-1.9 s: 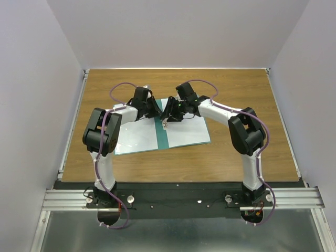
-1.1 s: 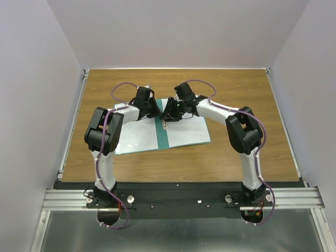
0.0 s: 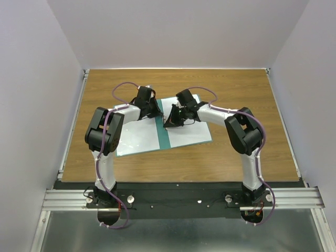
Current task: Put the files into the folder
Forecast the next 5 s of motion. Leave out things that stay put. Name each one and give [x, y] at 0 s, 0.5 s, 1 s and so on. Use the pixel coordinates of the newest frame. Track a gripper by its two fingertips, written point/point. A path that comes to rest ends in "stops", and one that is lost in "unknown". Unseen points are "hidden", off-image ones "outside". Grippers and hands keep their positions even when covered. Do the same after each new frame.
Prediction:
robot's left gripper: [161, 113]/[161, 113] [162, 114]/[162, 114] [162, 113]/[162, 113] [163, 113]/[163, 113] [163, 113]/[163, 113] [163, 113]/[163, 113] [158, 111]/[162, 110] [138, 102]/[153, 97] [114, 137]/[127, 127] stops
robot's right gripper: [165, 127]/[165, 127] [165, 128]/[165, 128] [167, 129]/[167, 129] [168, 131]/[168, 131] [168, 129]/[168, 130] [168, 131]/[172, 132] [167, 122]/[173, 123] [160, 112]/[171, 112] [158, 117]/[166, 116] [163, 119]/[166, 118] [165, 119]/[165, 119]

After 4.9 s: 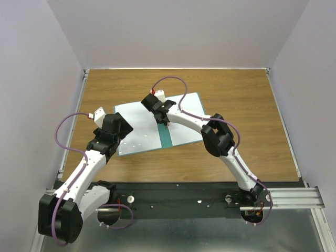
teal folder: [162, 122] [166, 118] [174, 103] [177, 99] [175, 97] [174, 96] [170, 106] [156, 117] [150, 121] [156, 119] [160, 117]
white paper sheet: [186, 118] [191, 114] [201, 99] [205, 95] [203, 93] [202, 91] [195, 104] [176, 117] [168, 120] stops
robot's left gripper: [114, 135]/[128, 125] [120, 129]/[133, 121] [123, 119]/[136, 113] [131, 116]/[142, 115] [129, 118]/[140, 116] [138, 116]/[138, 116] [138, 117]/[138, 117] [130, 121]/[130, 121] [124, 122]/[124, 122] [125, 118]/[125, 118] [157, 110]/[160, 110]
robot's right gripper: [165, 119]/[165, 119] [170, 112]/[170, 112] [181, 95]/[181, 95] [187, 90]/[187, 90] [186, 88]/[186, 88] [184, 88]/[184, 88] [179, 101]/[179, 101] [172, 105]/[182, 104] [183, 110]/[191, 111] [180, 113]/[186, 113] [179, 113]/[185, 113]

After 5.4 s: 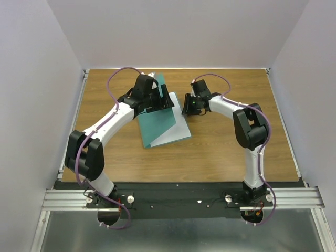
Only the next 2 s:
robot's left gripper: [161, 108]/[173, 105] [167, 110]/[180, 108] [160, 101]/[174, 98] [113, 124]/[127, 114] [107, 129]/[119, 118]
robot's right gripper: [183, 113]/[188, 114] [202, 95]/[210, 98] [213, 92]/[228, 100] [231, 104]/[246, 114] [238, 112]/[252, 124]

